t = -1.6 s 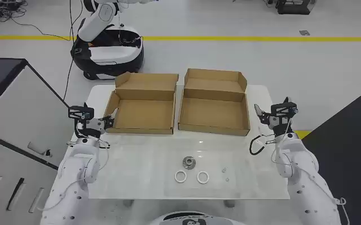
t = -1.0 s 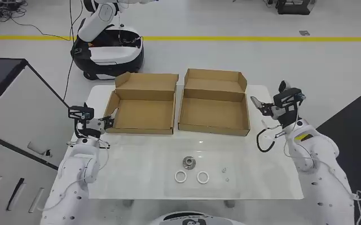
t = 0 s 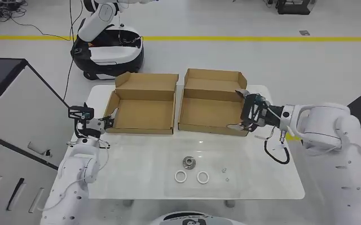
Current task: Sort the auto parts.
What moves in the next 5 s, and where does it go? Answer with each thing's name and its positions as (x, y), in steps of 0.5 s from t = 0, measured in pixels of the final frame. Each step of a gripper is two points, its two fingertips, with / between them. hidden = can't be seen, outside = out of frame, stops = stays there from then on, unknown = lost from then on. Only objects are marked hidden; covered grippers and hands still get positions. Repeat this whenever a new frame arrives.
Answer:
robot's right gripper: (226, 129)/(238, 89) (222, 150)/(224, 108) (229, 166)/(221, 124) (238, 178)/(222, 138) (236, 181)/(219, 144) (236, 181)/(219, 145) (235, 182)/(217, 146) (235, 186)/(218, 150) (233, 185)/(220, 150) (230, 180)/(223, 158) (230, 178)/(225, 160)

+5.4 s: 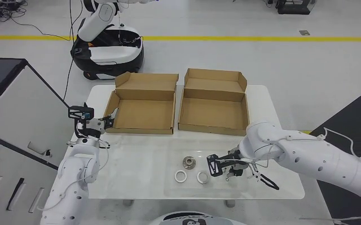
small silver bolt: (224, 170) (224, 170) (223, 170) (223, 166) hidden (224, 157) (215, 146) (212, 139) (214, 135) (219, 122) (230, 121)
robot's right gripper: (229, 178)/(225, 161) (227, 175)/(223, 162) (225, 168)/(225, 168) (225, 162)/(225, 162) (229, 158)/(229, 158) (225, 155)/(225, 155) (215, 144)/(215, 144) (212, 138)/(211, 137) (212, 138)/(211, 137) (214, 120)/(214, 120) (225, 122)/(225, 121)

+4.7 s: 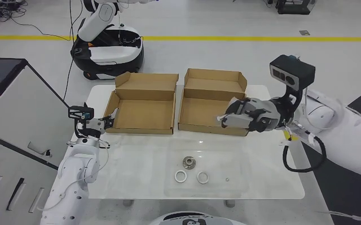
small silver bolt: (222, 118) (236, 123) (249, 129) (239, 135) (222, 137) (247, 132) (241, 131) (242, 135) (253, 138) (254, 139) (232, 128)
robot's right gripper: (218, 117)/(218, 117) (225, 121)/(225, 120) (243, 123)/(242, 122) (230, 134)/(229, 133) (213, 137)/(212, 137) (256, 133)/(255, 132) (230, 130)/(229, 130) (239, 135)/(238, 135) (249, 139)/(248, 139) (249, 139)/(248, 139) (235, 131)/(234, 131)

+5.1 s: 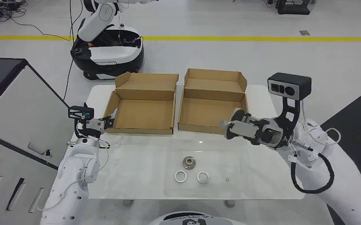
small silver bolt: (225, 124) (223, 109) (215, 91) (208, 92) (215, 101) (222, 110) hidden hidden hidden hidden (227, 116)
robot's right gripper: (224, 125)/(223, 125) (226, 110)/(226, 110) (218, 90)/(218, 89) (210, 90)/(210, 90) (217, 98)/(217, 97) (224, 108)/(224, 108) (228, 114)/(228, 114) (229, 113)/(229, 113) (228, 114)/(228, 114) (228, 117)/(228, 116) (219, 119)/(237, 102)

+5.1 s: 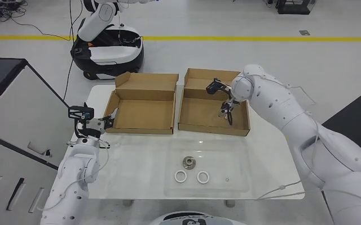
robot's right gripper: (218, 118)/(237, 99) (218, 121)/(234, 97) (222, 139)/(233, 108) (227, 152)/(234, 117) (226, 154)/(231, 118) (228, 183)/(220, 141) (232, 195)/(222, 153) (233, 191)/(225, 151) (232, 185)/(226, 152) (230, 189)/(226, 165) (231, 187)/(229, 168)

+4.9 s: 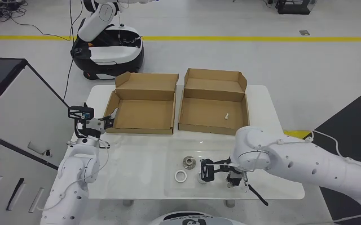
small silver nut: (227, 179) hidden hidden hidden hidden hidden hidden (218, 161) (216, 153) (215, 150) (225, 133)
robot's right gripper: (231, 188)/(229, 168) (230, 187)/(229, 170) (229, 185)/(228, 171) (228, 185)/(228, 173) (228, 178)/(228, 177) (227, 169)/(227, 169) (225, 168)/(225, 168) (221, 162)/(221, 162) (216, 152)/(216, 151) (214, 149)/(214, 148) (224, 132)/(224, 132)

